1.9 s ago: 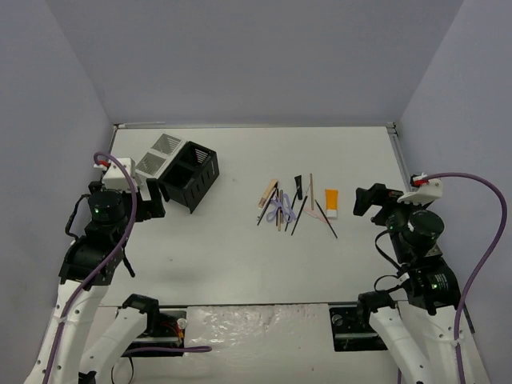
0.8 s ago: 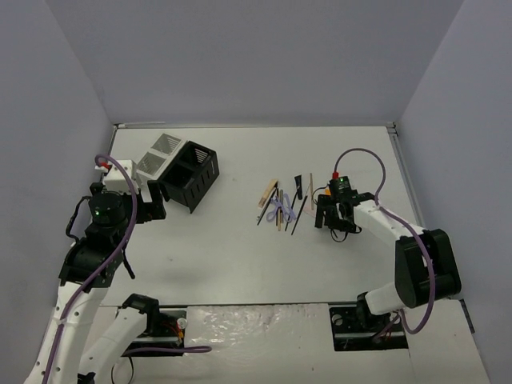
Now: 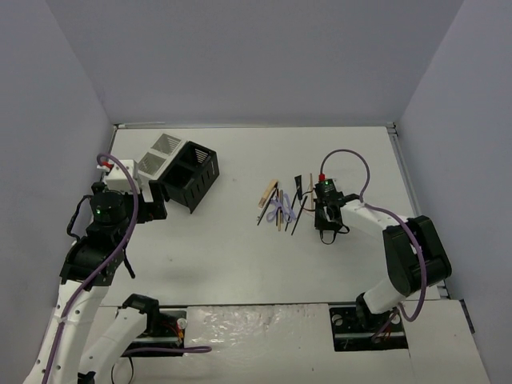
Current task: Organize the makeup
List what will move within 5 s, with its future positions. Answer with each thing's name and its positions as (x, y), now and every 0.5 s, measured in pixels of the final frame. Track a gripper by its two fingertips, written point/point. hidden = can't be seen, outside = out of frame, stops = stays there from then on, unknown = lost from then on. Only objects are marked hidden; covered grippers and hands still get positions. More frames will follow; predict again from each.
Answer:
thin black makeup brush: hidden (302, 190) (255, 162) (249, 162) (238, 166) (164, 116) (164, 135) (166, 143) stops
robot's left gripper: (125, 196)/(162, 195) (158, 185)/(189, 185) (230, 161)/(255, 162) (248, 151)/(254, 151) (238, 145)/(240, 145) (160, 102)/(162, 101) (159, 118)/(162, 117) (145, 126)/(171, 121) (123, 132)/(156, 123) (137, 192)/(168, 185) (142, 192)/(172, 186)
robot's right gripper: (319, 228)/(322, 228) (304, 208)/(306, 208) (260, 183)/(261, 182) (252, 182)/(254, 181) (244, 191)/(267, 174) (269, 196)/(297, 184) (275, 210)/(304, 200) (288, 212)/(317, 211) (290, 226)/(308, 227) (293, 225)/(303, 227) (299, 224)/(302, 225)

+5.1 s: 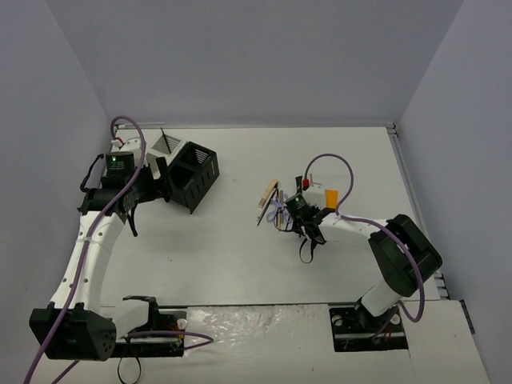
thin black makeup brush: hidden (304, 194) (290, 181) (261, 176) (259, 177) (224, 160) (164, 121) (165, 137) (166, 141) stops
robot's left gripper: (143, 192)/(173, 186) (156, 190)/(185, 185) (207, 164)/(231, 160) (247, 156)/(270, 155) (263, 158)/(265, 158) (228, 139)/(230, 139) (154, 96)/(156, 95) (153, 112)/(159, 111) (142, 122)/(164, 116) (130, 152)/(160, 141) (133, 184)/(163, 174)
robot's right gripper: (301, 225)/(302, 225) (304, 216)/(306, 217) (287, 189)/(289, 189) (267, 192)/(269, 191) (264, 193)/(265, 192) (260, 185)/(286, 173) (275, 196)/(303, 187) (279, 203)/(307, 194) (289, 206)/(316, 205) (290, 222)/(305, 223) (287, 220)/(295, 220)

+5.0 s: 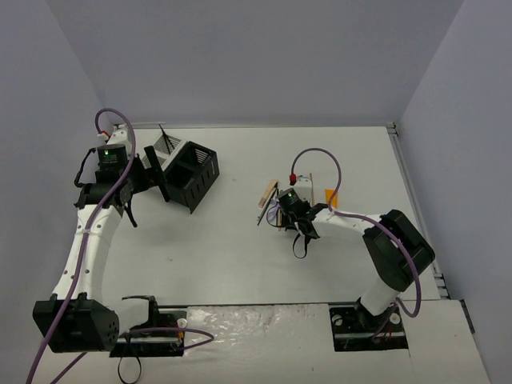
thin black makeup brush: (291, 210) (291, 210) hidden hidden (294, 192) (276, 181) (261, 176) (260, 178) (213, 145) (175, 123) (161, 133)
robot's left gripper: (133, 184)/(163, 174) (134, 184)/(164, 175) (135, 183)/(165, 175) (135, 184)/(165, 175) (140, 183)/(169, 174) (187, 167)/(209, 158) (234, 157)/(255, 152) (258, 162)/(262, 162) (247, 150)/(249, 150) (160, 101)/(163, 101) (155, 117)/(160, 116)
robot's right gripper: (287, 220)/(295, 220) (287, 220)/(294, 220) (290, 222)/(297, 223) (298, 225)/(300, 226) (303, 218)/(305, 218) (283, 201)/(285, 200) (269, 196)/(271, 195) (267, 195)/(269, 194) (259, 199)/(280, 185) (271, 207)/(295, 196) (274, 208)/(299, 197)

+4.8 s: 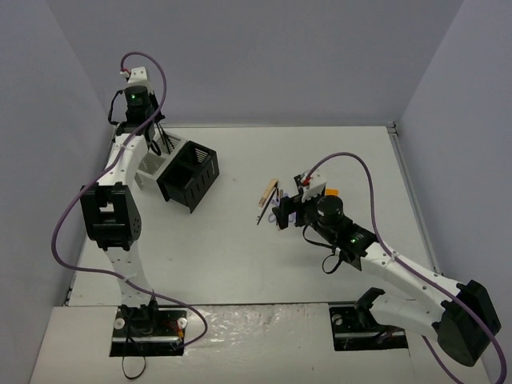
thin black makeup brush: (160, 130) (164, 140) (165, 142) (165, 142) (165, 142) (165, 142) (165, 142) (165, 142) hidden (165, 142) (165, 142)
thin black makeup brush: (266, 206) (266, 206) (266, 206) (266, 206) hidden hidden hidden hidden (267, 184) (256, 185) (248, 185)
black eyebrow comb brush: (277, 205) (277, 205) (277, 205) (277, 205) (277, 205) hidden hidden hidden (288, 204) hidden hidden
gold makeup pencil: (280, 210) (280, 210) (280, 210) (280, 210) (280, 210) (281, 210) hidden hidden hidden (290, 212) (290, 212)
robot's left gripper: (154, 110)/(156, 109) (145, 119)/(168, 114) (121, 128)/(155, 119) (137, 192)/(168, 185) (139, 190)/(169, 183) (140, 190)/(170, 183) (140, 190)/(171, 183) (143, 190)/(173, 182) (177, 174)/(204, 167) (226, 167)/(250, 163) (247, 167)/(252, 166)
robot's right gripper: (273, 209)/(297, 198) (277, 208)/(301, 199) (264, 210)/(280, 207) (252, 223)/(265, 222) (258, 222)/(265, 221) (265, 222)/(269, 222) (269, 218)/(271, 218) (276, 221)/(277, 221) (273, 202)/(275, 202) (260, 201)/(261, 200) (254, 201)/(255, 200)

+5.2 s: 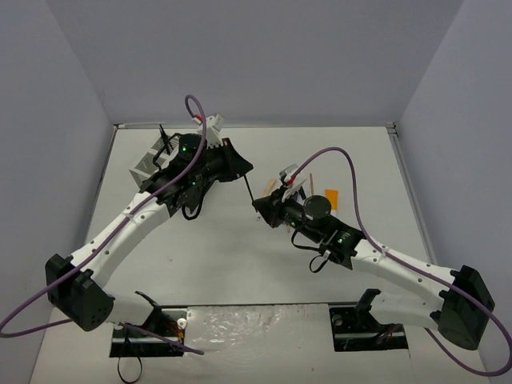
thin black makeup brush: (247, 184) (218, 156) (174, 127) (162, 136) (162, 142) stops
black eyebrow comb brush: hidden hidden (288, 204) (288, 204) (288, 204) (288, 204) (288, 204) (288, 204) (288, 204) (287, 202) (282, 191)
robot's left gripper: (250, 166)/(252, 166) (221, 139)/(223, 139) (168, 109)/(170, 108) (155, 115)/(163, 113) (138, 122)/(164, 116) (128, 158)/(158, 150) (140, 193)/(169, 186) stops
robot's right gripper: (253, 202)/(254, 201) (248, 202)/(275, 189) (262, 202)/(290, 190) (268, 206)/(297, 194) (281, 200)/(303, 195) (291, 198)/(298, 197) (286, 187)/(291, 187) (285, 193)/(289, 193) (288, 194)/(291, 194) (289, 194)/(291, 194) (283, 184)/(285, 184)

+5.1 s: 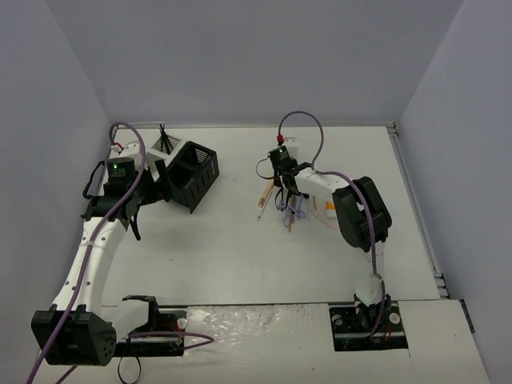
black eyebrow comb brush: (282, 190) (277, 161) (264, 170) (259, 179) (259, 180) (259, 179) (258, 178) (245, 169) (205, 147) (165, 125) (162, 131)
robot's left gripper: (144, 194)/(172, 187) (158, 189)/(184, 181) (206, 155)/(229, 152) (236, 161)/(256, 158) (243, 161)/(256, 159) (249, 159)/(258, 158) (253, 159)/(256, 158) (251, 158)/(253, 158) (180, 116)/(183, 115) (149, 100)/(151, 100) (154, 117)/(163, 116)
robot's right gripper: (283, 181)/(284, 181) (275, 151)/(277, 151) (259, 160)/(261, 159) (252, 171)/(253, 169) (253, 170)/(254, 169) (252, 169)/(254, 167) (254, 168)/(255, 167) (249, 172)/(264, 160) (269, 178)/(296, 164) (276, 191)/(303, 178) (278, 192)/(306, 180)

